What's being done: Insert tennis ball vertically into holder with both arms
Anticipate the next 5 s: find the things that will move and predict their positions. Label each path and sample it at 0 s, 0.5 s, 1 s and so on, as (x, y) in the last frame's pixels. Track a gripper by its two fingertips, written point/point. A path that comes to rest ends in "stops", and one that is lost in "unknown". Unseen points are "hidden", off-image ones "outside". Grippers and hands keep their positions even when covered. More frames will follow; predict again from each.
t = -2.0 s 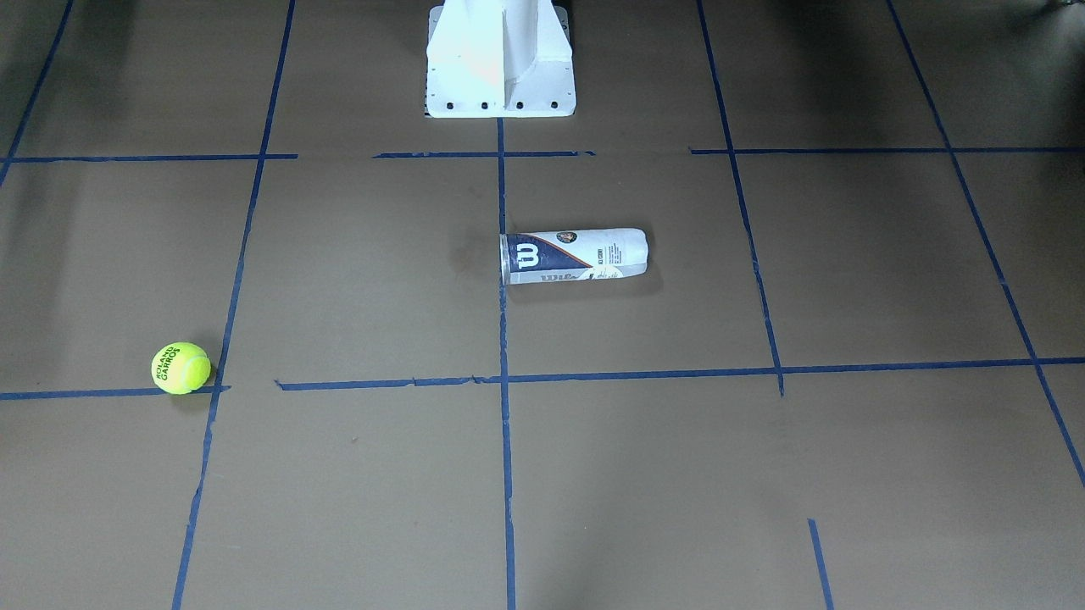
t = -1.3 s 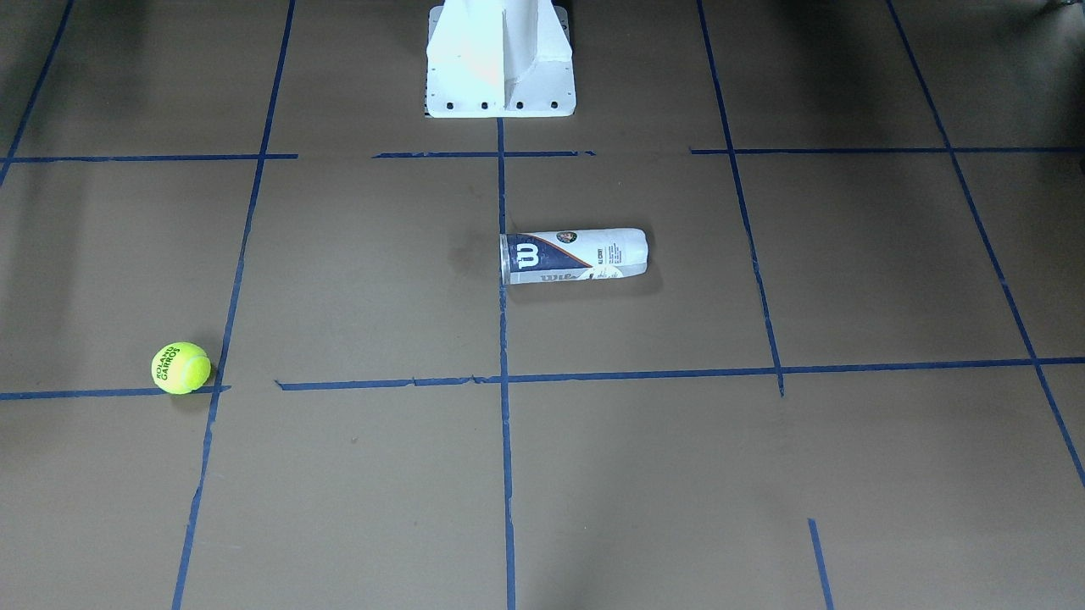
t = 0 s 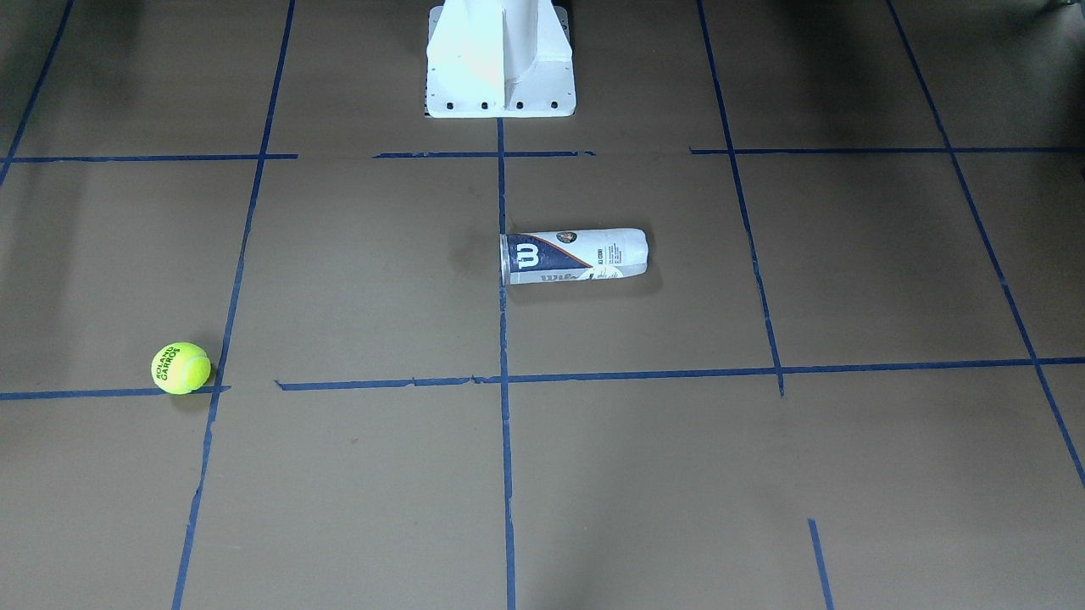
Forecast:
robot's left gripper: outside (1043, 251)/(976, 217) (846, 279)/(795, 226) (677, 271)/(637, 217) (593, 240)/(562, 186) (565, 246)/(546, 195) (536, 266)/(523, 219) (526, 277)/(519, 233) (521, 269)/(516, 227) (519, 266)/(514, 225) (519, 276)/(514, 237)

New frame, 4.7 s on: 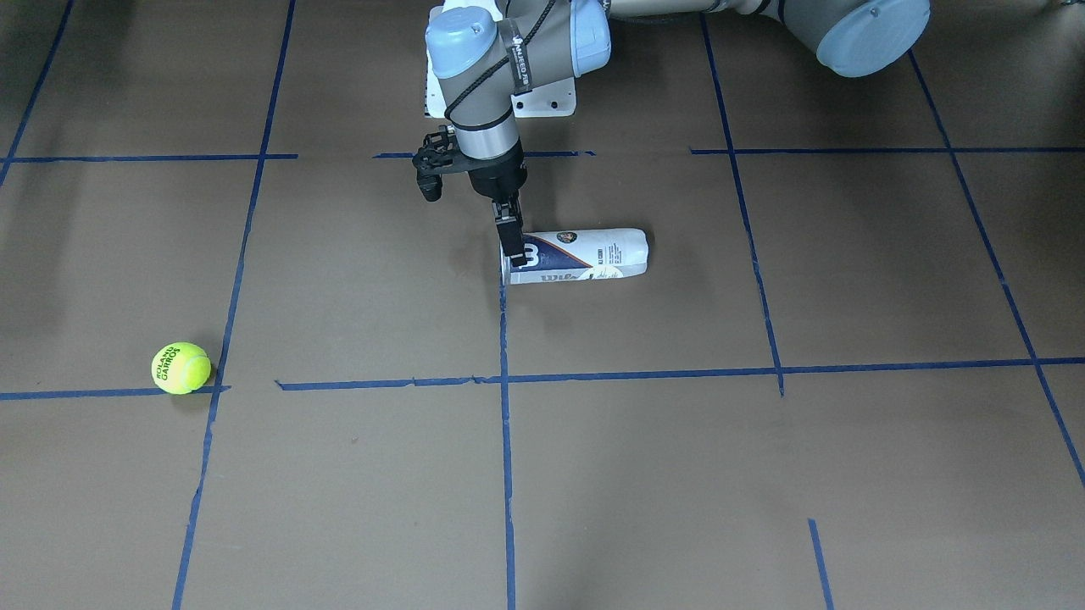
clear Wilson tennis ball can: (575, 256) (575, 256) (575, 257) (575, 258) (575, 258) (570, 253) (563, 246) (514, 228) (472, 207) (436, 185) (456, 212)
robot's left gripper: (520, 269)/(515, 229) (519, 282)/(514, 243) (521, 291)/(516, 253) (523, 292)/(518, 254) (525, 294)/(520, 256) (531, 294)/(527, 262) (519, 283)/(516, 254) (475, 252)/(466, 224) (419, 223)/(398, 191) (410, 197)/(384, 158) (440, 228)/(417, 187)

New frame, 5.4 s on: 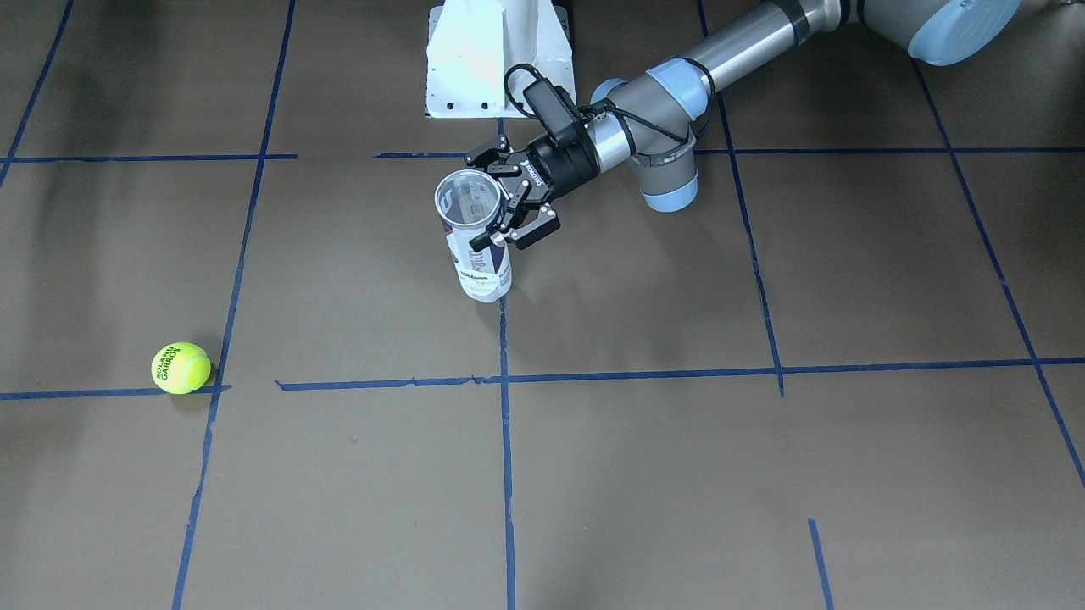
yellow tennis ball: (181, 368) (181, 368) (181, 368) (181, 368) (181, 368) (185, 366) (188, 365) (255, 320) (363, 248) (428, 199) (456, 185)
robot's left gripper: (465, 250)/(441, 208) (477, 256)/(453, 213) (476, 254)/(453, 212) (476, 254)/(453, 212) (476, 255)/(453, 212) (477, 255)/(453, 212) (479, 255)/(456, 212) (480, 255)/(456, 212) (482, 253)/(459, 210) stops
robot's right gripper: outside outside (100, 324)/(22, 338) (166, 346)/(93, 354) (196, 371)/(128, 381) (218, 372)/(152, 381) (217, 374)/(164, 382) (269, 344)/(221, 349) (402, 266)/(355, 266) (465, 195)/(416, 196) (485, 188)/(437, 189)

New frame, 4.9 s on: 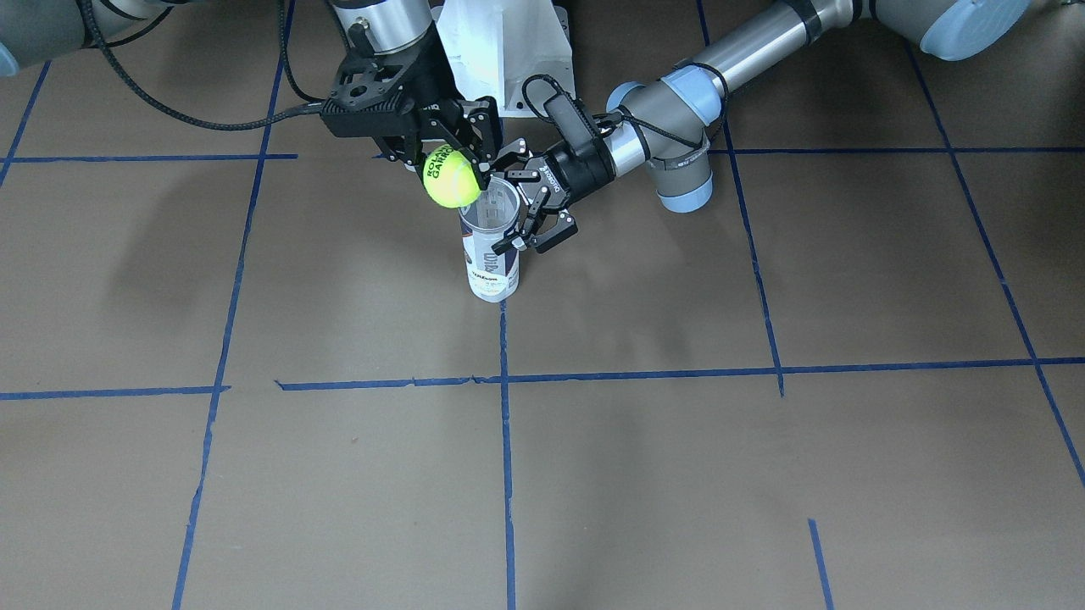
yellow tennis ball: (453, 176) (467, 213) (480, 249) (490, 274) stops
robot's right gripper: (481, 188)/(433, 189) (495, 189)/(447, 190) (506, 190)/(448, 189) (504, 190)/(437, 188) (362, 251)/(292, 245) (137, 339)/(52, 336) outside outside outside outside outside

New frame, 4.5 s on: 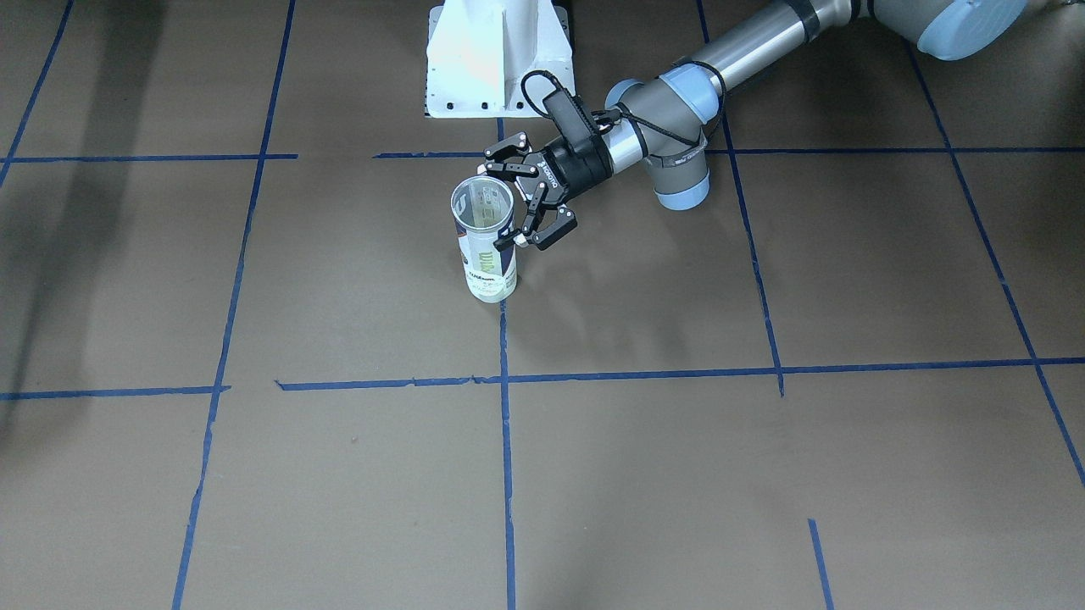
yellow tennis ball: hidden hidden hidden hidden (95, 378) (253, 286) (417, 191) (444, 191) (463, 198) (478, 210) (484, 236)
robot's right gripper: outside outside outside outside (113, 395)/(57, 395) (355, 236)/(307, 230) (450, 188)/(403, 185) (477, 187)/(431, 184) (486, 184)/(440, 181) (506, 187)/(439, 181) (431, 175)/(361, 163)

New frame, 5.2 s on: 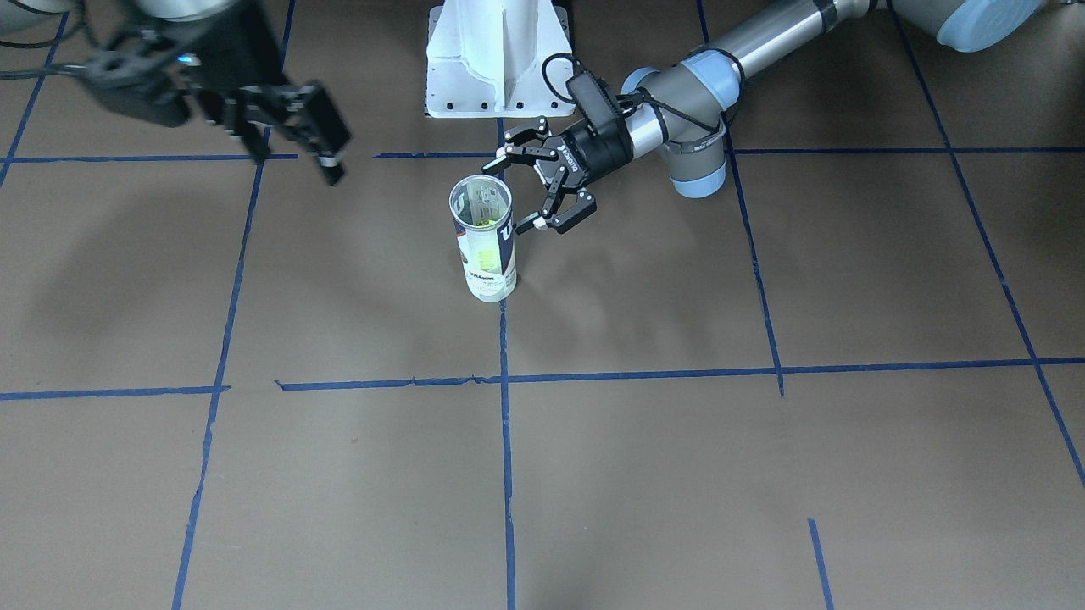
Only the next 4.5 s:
robot's left gripper: (511, 234)/(481, 182) (550, 198)/(519, 145) (609, 190)/(573, 138) (777, 286)/(716, 244) (949, 343)/(872, 318) outside/(1047, 303) outside outside outside outside
robot's right gripper: (342, 183)/(273, 167) (157, 235)/(74, 224) outside outside outside outside outside outside outside outside

